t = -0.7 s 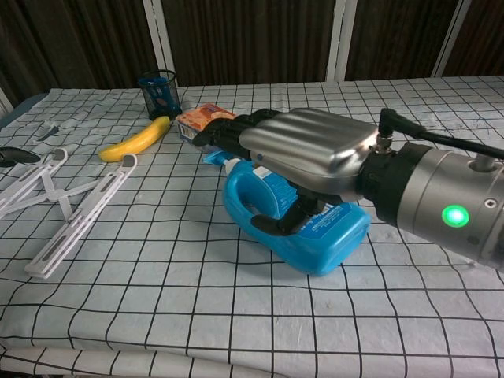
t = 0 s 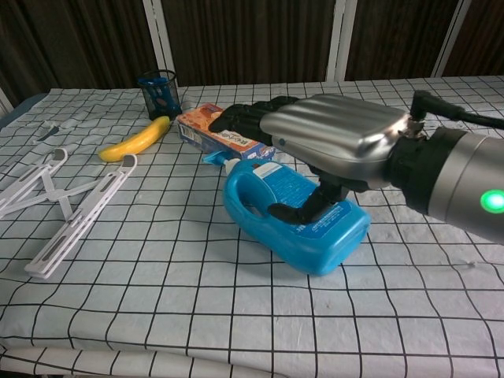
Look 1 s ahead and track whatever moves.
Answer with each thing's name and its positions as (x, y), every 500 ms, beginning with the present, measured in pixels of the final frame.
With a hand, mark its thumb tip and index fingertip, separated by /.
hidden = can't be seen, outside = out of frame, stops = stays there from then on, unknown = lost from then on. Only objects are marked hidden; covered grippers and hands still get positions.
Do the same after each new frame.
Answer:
right robot hand: (269, 209)/(209, 128) (349, 209)/(291, 138) (374, 230)/(314, 166)

